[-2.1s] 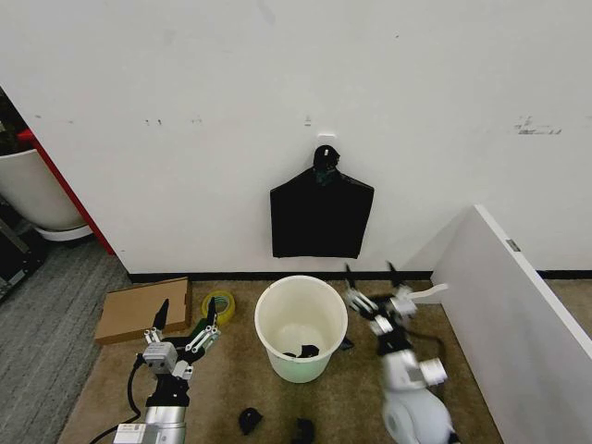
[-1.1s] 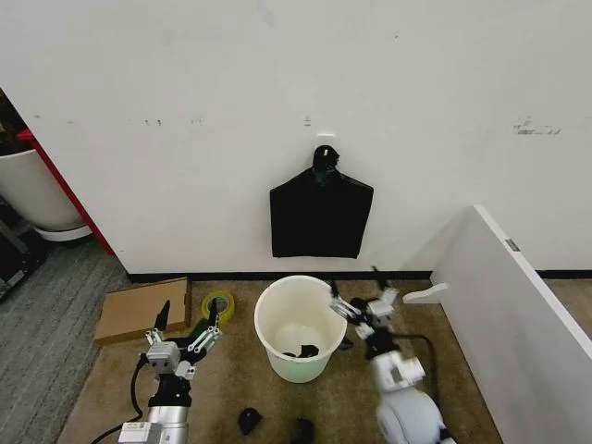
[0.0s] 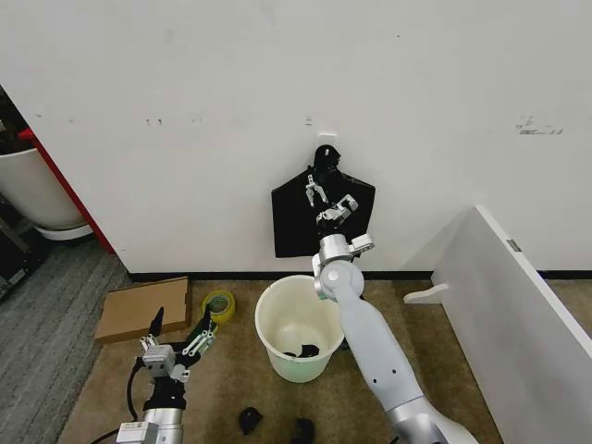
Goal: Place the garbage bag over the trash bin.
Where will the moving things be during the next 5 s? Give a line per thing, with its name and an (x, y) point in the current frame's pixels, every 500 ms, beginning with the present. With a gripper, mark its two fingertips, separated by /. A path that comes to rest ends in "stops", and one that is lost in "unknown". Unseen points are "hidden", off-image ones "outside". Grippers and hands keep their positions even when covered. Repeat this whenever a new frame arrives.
robot's right gripper: (324, 182)/(311, 167) (326, 178)/(313, 163) (327, 177)/(321, 171) (324, 188)/(324, 188) (328, 187)/(323, 178) (333, 187)/(321, 168) (333, 178)/(325, 168) (331, 178)/(331, 178) (329, 180)/(329, 180) (330, 180)/(323, 169) (326, 181)/(319, 172)

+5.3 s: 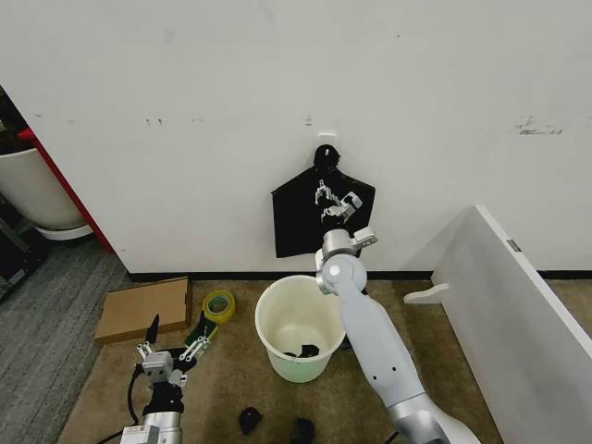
black garbage bag: (323, 210) (322, 211) (319, 214) (315, 221) (315, 227) (315, 227) (312, 221) (313, 218) (313, 219) (318, 223) (323, 226)
robot's left gripper: (159, 315)/(201, 311) (159, 316)/(201, 312) (158, 315)/(200, 310) (160, 312)/(202, 308) (166, 300)/(207, 298) (167, 294)/(207, 294) (168, 294)/(208, 294) (168, 298)/(208, 298) (164, 303)/(205, 302) (168, 301)/(208, 300) (170, 299)/(210, 298)
robot's right gripper: (326, 177)/(323, 174) (326, 179)/(326, 179) (318, 227)/(318, 227) (318, 280)/(318, 280) (317, 312)/(317, 312) (309, 302)/(301, 310) (355, 248)/(326, 263) (327, 231)/(295, 254) (328, 228)/(299, 244) (349, 228)/(329, 239) (345, 234)/(339, 237)

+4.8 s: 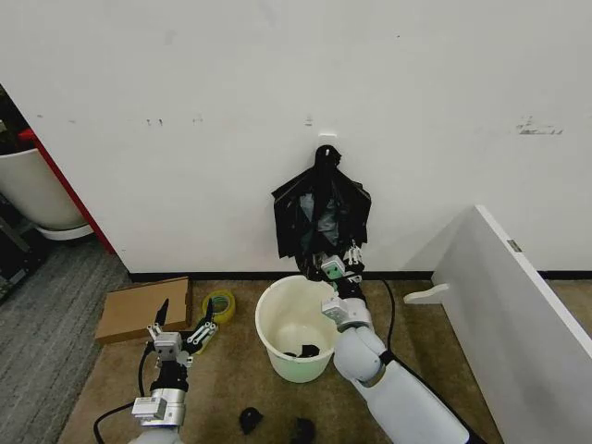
black garbage bag: (322, 226) (324, 226) (325, 227) (326, 229) (322, 230) (307, 236) (297, 267) (291, 280) (282, 293) stops
robot's left gripper: (169, 300)/(209, 299) (187, 266)/(224, 272) (251, 218)/(278, 238) (273, 222)/(291, 239) (280, 224)/(284, 227) (251, 222)/(251, 222) (250, 260)/(251, 260) (240, 242)/(240, 242) (249, 244)/(249, 244) stops
robot's right gripper: (347, 234)/(336, 240) (334, 231)/(334, 231) (315, 226)/(315, 226) (312, 227)/(312, 227) (312, 230)/(311, 230) (320, 253)/(320, 253) (331, 299)/(319, 303) (330, 287)/(323, 288) (322, 293)/(318, 295) (343, 346)/(317, 346) (336, 323)/(297, 320)

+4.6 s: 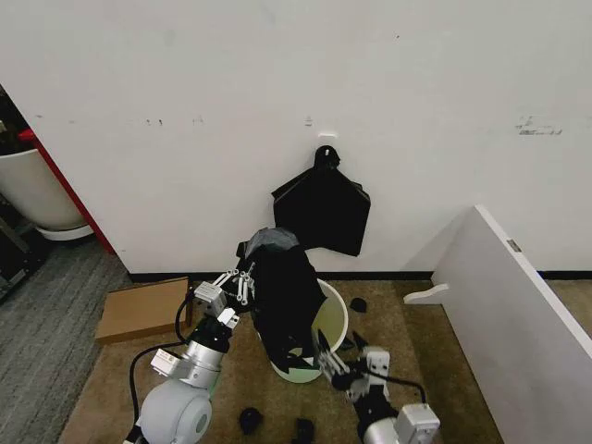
black garbage bag: (282, 294) (284, 291) (283, 291) (282, 291) (283, 290) (281, 289) (283, 279) (287, 286) (290, 294) (295, 296) (297, 297)
robot's left gripper: (254, 247)/(254, 247) (250, 247)/(250, 247) (251, 248)/(251, 248) (249, 248)/(249, 248) (247, 248)/(248, 248) (245, 247)/(245, 247) (243, 245)/(243, 245) (243, 260)/(243, 260) (248, 270)/(248, 270) (265, 285)/(265, 285) (271, 286)/(271, 286)
robot's right gripper: (344, 335)/(314, 335) (338, 338)/(299, 334) (345, 342)/(307, 340) (346, 349)/(309, 343) (335, 359)/(304, 349) (319, 348)/(307, 345) (327, 296)/(327, 296) (329, 280)/(329, 280) (326, 286)/(325, 286) (323, 275)/(323, 275) (322, 270)/(322, 270)

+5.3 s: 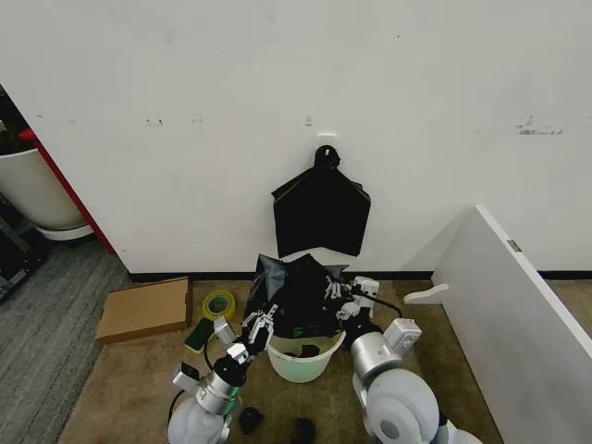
black garbage bag: (297, 297) (302, 283) (307, 286) (312, 289) (306, 295) (303, 290) (303, 277) (311, 266) (309, 268) (302, 281) (302, 299)
robot's left gripper: (282, 291)/(282, 291) (279, 269)/(279, 269) (296, 269)/(296, 269) (320, 273)/(320, 273) (321, 287)/(321, 287) (293, 272)/(293, 272) (284, 262)/(284, 262) (292, 256)/(292, 256) (282, 261)/(282, 261) (276, 260)/(276, 260) (286, 278)/(287, 278)
robot's right gripper: (327, 267)/(327, 267) (337, 261)/(337, 261) (338, 260)/(338, 260) (342, 256)/(342, 256) (339, 261)/(339, 261) (334, 261)/(334, 261) (340, 254)/(339, 254) (351, 233)/(351, 233) (338, 241)/(337, 241) (324, 253)/(324, 253) (335, 284)/(335, 284)

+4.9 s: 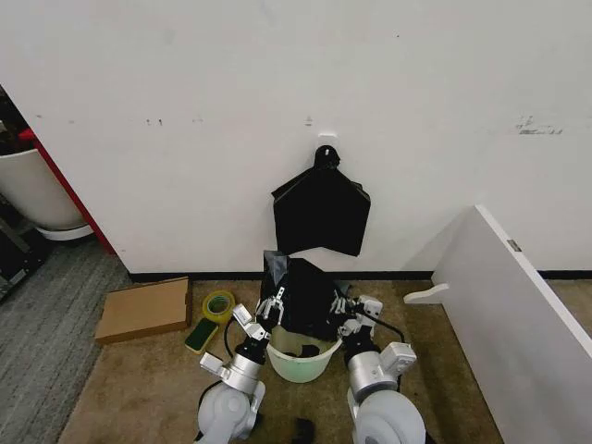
black garbage bag: (302, 296) (301, 309) (299, 331) (298, 337) (306, 339) (300, 339) stops
robot's left gripper: (286, 274)/(286, 274) (275, 296)/(275, 296) (251, 337)/(252, 337) (246, 345)/(246, 345) (256, 339)/(256, 339) (250, 334)/(250, 334) (229, 342)/(246, 342) (209, 350)/(244, 353) (245, 336)/(273, 361) (215, 337)/(236, 371) (201, 337)/(226, 367)
robot's right gripper: (334, 276)/(334, 276) (344, 291)/(344, 291) (344, 338)/(343, 338) (360, 343)/(360, 343) (369, 343)/(369, 343) (352, 345)/(349, 348) (368, 346)/(352, 365) (378, 357)/(361, 396) (380, 289)/(350, 305) (345, 274)/(319, 288) (330, 268)/(309, 284)

